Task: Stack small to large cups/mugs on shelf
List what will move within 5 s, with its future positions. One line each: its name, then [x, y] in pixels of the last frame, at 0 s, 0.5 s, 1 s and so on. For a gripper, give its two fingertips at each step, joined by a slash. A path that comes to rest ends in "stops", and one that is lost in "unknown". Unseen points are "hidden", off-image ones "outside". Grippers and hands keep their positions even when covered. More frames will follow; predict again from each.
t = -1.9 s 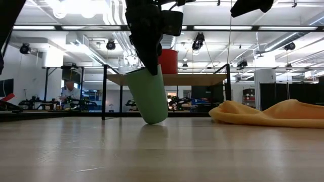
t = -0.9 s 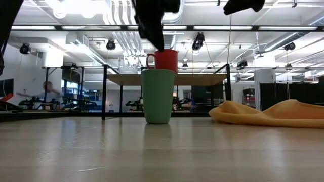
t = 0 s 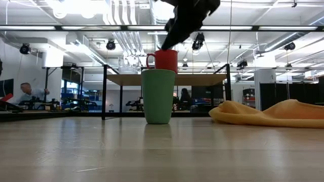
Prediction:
green cup: [158, 96] [159, 96] [159, 96] [159, 96] [159, 96] [160, 95] [165, 93] [174, 87] [194, 50] [199, 55] [204, 59]
robot's right gripper: [165, 46]/[163, 48] [154, 61]/[154, 62] [161, 69]/[160, 70] [155, 57]/[155, 59] [165, 63]/[164, 65] [168, 70]/[167, 72] [163, 76]/[162, 76] [172, 68]/[172, 68] [193, 34]/[193, 34] [202, 30]/[202, 30] [199, 47]/[199, 47]

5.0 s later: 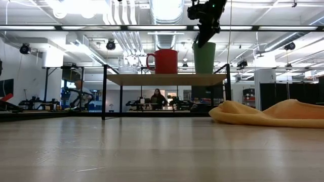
robot's left gripper: outside outside [122, 0]/outside outside outside outside outside [67, 6]/outside [71, 20]/[69, 13] [81, 30]/[78, 23] [82, 40]/[79, 33]
robot's right gripper: [199, 47]/[199, 47] [196, 47]/[197, 48] [198, 40]/[199, 41] [203, 1]/[205, 3] outside outside [248, 5]/[246, 10] outside/[262, 1] outside/[266, 5] [261, 20]/[259, 25] [255, 34]/[253, 39]

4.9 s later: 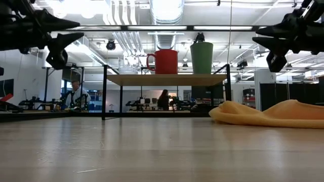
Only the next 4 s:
robot's left gripper: [82, 34]/[79, 27] [81, 50]/[78, 43] stops

